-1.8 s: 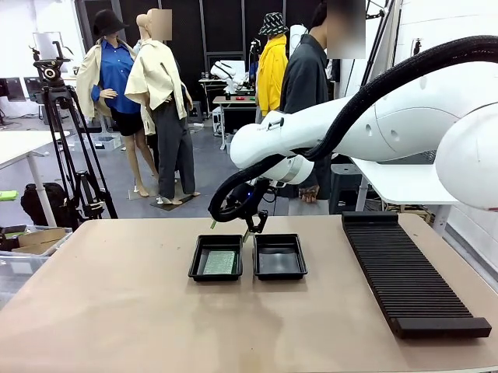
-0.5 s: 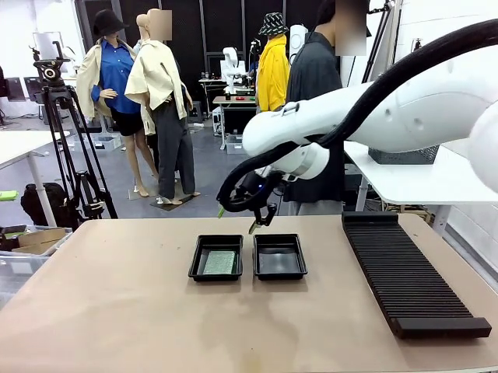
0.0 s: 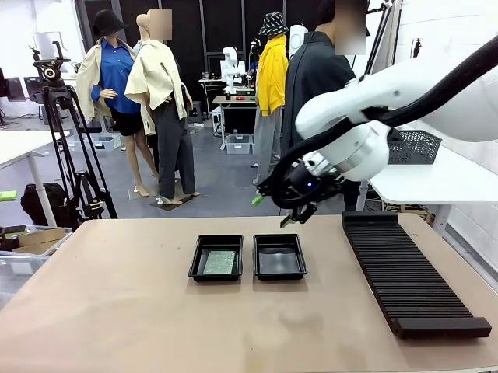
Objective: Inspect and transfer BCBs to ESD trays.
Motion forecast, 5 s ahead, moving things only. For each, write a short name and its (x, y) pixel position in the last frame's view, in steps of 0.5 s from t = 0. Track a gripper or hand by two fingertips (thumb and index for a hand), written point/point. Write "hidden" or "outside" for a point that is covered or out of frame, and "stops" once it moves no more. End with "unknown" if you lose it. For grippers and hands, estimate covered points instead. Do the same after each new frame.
green circuit board: hidden hidden (405, 129) (412, 99) (406, 106) stops
hand on the left: (398, 142)/(404, 146) outside (408, 126)/(412, 128) (416, 98)/(422, 96) (402, 113)/(407, 116) (400, 113)/(406, 116) (399, 113)/(405, 116) (399, 112)/(405, 116) (400, 112)/(405, 116) (401, 111)/(407, 115) (403, 108)/(409, 112)
robot's left gripper: (16, 198)/(25, 229) (16, 198)/(25, 229) (16, 198)/(25, 229) (43, 194)/(47, 224) (106, 175)/(100, 203) (148, 186)/(132, 208) (178, 207)/(155, 221) (195, 236)/(169, 246) (207, 247)/(180, 253) (214, 258)/(186, 262) (211, 260)/(191, 263)
robot's right gripper: (280, 225)/(255, 205) (316, 218)/(297, 192) (352, 227)/(338, 199) (378, 228)/(367, 199) (389, 234)/(382, 203) (397, 236)/(393, 205) (404, 240)/(403, 208) stops

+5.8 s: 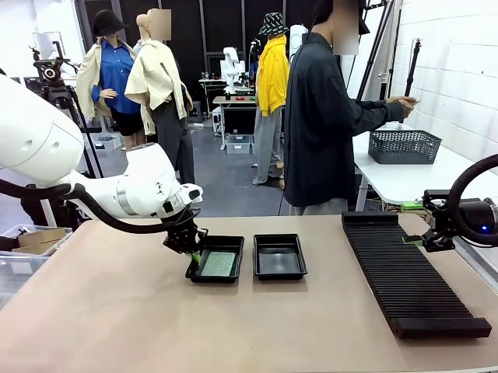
black plastic tray: (217, 259) (207, 260) (197, 261) (184, 263) (160, 266) (131, 270) (105, 268) (92, 269) stops
green circuit board: (219, 264) (209, 265) (199, 266) (186, 268) (164, 271) (135, 275) (110, 274) (98, 274) stops
green circuit board: (409, 104) (409, 105) (409, 105) (409, 105) (408, 102) (398, 102) (399, 127) (395, 127) hidden hidden hidden
hand on the left: (407, 104)/(414, 107) (406, 103)/(413, 108) (406, 102)/(413, 108) (405, 102)/(412, 107) (405, 100)/(411, 105) (399, 109)/(406, 111) (399, 122)/(405, 125) (395, 124)/(401, 127) (387, 124)/(391, 129) (340, 171)/(336, 180) (305, 198)/(300, 205)
hand on the right: (409, 100)/(416, 100) (406, 100)/(413, 101) (404, 100)/(410, 101) (401, 100)/(406, 101) (398, 99)/(404, 99) (392, 99)/(396, 98) outside outside (365, 105)/(368, 108) outside outside
robot's left gripper: (197, 261)/(197, 261) (198, 261)/(197, 261) (193, 259)/(192, 259) (165, 263)/(165, 263) (141, 268)/(140, 268) (111, 272)/(111, 272) (85, 271)/(84, 271) (70, 273)/(70, 273) (69, 272)/(68, 273) (70, 272)/(69, 273) (75, 262)/(61, 267)

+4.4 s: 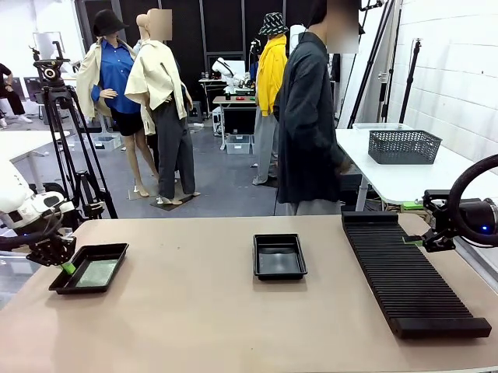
hand on the left: (348, 164)/(344, 173) (307, 197)/(302, 204) (298, 199)/(294, 205) (317, 198)/(312, 204) (318, 197)/(314, 203) (359, 168)/(354, 176) (405, 132)/(409, 135) (401, 141)/(407, 144) (402, 144)/(408, 146) (406, 142)/(412, 145) (409, 121)/(414, 122)
robot's left gripper: (69, 273)/(69, 273) (75, 265)/(63, 269) (77, 245)/(53, 255) (78, 245)/(50, 256) (78, 245)/(50, 256) (78, 245)/(50, 256) (78, 241)/(50, 254) (61, 204)/(45, 228) (51, 197)/(51, 223) (44, 198)/(54, 226) (39, 205)/(50, 233)

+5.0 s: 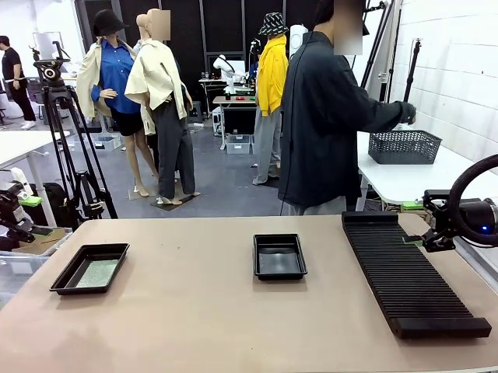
green circuit board: (407, 124) (412, 107) (412, 105) (412, 104) (412, 102) (414, 100) (414, 100) (416, 99) (413, 102) (409, 104) (409, 103)
hand on the left: (409, 121)/(414, 122) (415, 106)/(420, 107) (416, 105)/(422, 105) (417, 103)/(423, 104) (418, 101)/(425, 102) (420, 99)/(427, 99) (420, 99)/(427, 98) (420, 98)/(427, 98) (415, 104)/(422, 106) (410, 107)/(416, 111) (409, 106)/(416, 109)
hand on the right: outside outside outside outside (391, 99)/(395, 99) (390, 101)/(395, 101) (390, 102)/(395, 102) outside (394, 102)/(399, 101) (400, 102)/(405, 101) (401, 102)/(406, 102)
robot's left gripper: (39, 205)/(50, 233) (37, 210)/(48, 238) (36, 212)/(46, 240) (36, 212)/(42, 242) stops

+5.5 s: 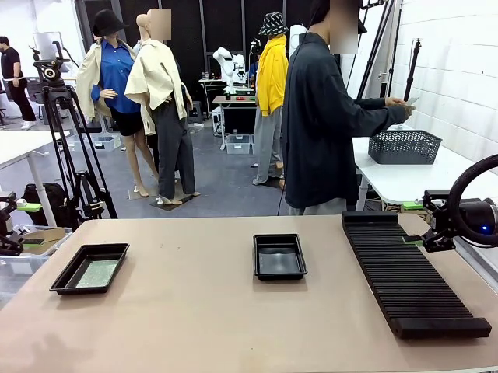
green circuit board: (409, 103) (406, 103) (411, 101) (385, 122) (359, 143) (341, 178) (364, 218) (392, 244) stops
hand on the left: (409, 105)/(416, 108) (409, 103)/(416, 106) (411, 102)/(419, 102) (384, 123)/(392, 125) (357, 143)/(364, 148) (330, 173)/(339, 178) (344, 212)/(359, 214) (368, 240)/(379, 243) (369, 240)/(382, 246) (352, 225)/(359, 232) (330, 206)/(330, 213)
hand on the right: (402, 103)/(406, 103) (397, 99)/(402, 99) (395, 100)/(401, 100) (380, 118)/(384, 119) (365, 135)/(368, 137) (356, 148)/(359, 151) (355, 155)/(358, 159) (355, 158)/(358, 162) (356, 157)/(359, 162) (349, 156)/(352, 160) (340, 154)/(343, 158)
robot's right gripper: (404, 239)/(403, 208) (404, 239)/(403, 208) (404, 239)/(403, 208) (404, 239)/(403, 208) (404, 239)/(403, 208) (404, 239)/(403, 208) (404, 239)/(403, 208) (404, 239)/(403, 208) (404, 239)/(403, 208) (404, 239)/(403, 207) (414, 232)/(408, 204)

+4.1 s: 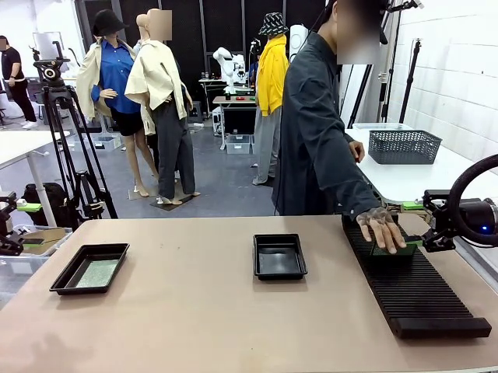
hand on the left: (369, 240)/(382, 247) (347, 221)/(353, 228) (326, 203)/(324, 210) (311, 199)/(308, 205) (310, 199)/(306, 205) (317, 199)/(312, 205) (324, 199)/(319, 205) (331, 199)/(326, 205) (336, 200)/(331, 205) stops
hand on the right: (356, 157)/(359, 162) (347, 156)/(350, 160) (338, 154)/(341, 158) outside outside outside outside outside outside outside outside
robot's right gripper: (404, 239)/(403, 208) (405, 239)/(404, 207) (417, 230)/(409, 203) (413, 221)/(402, 206) (409, 214)/(401, 216) (419, 219)/(418, 229) (411, 213)/(418, 226) (395, 213)/(404, 228) (391, 213)/(399, 229) (391, 213)/(399, 229) (391, 218)/(400, 234)

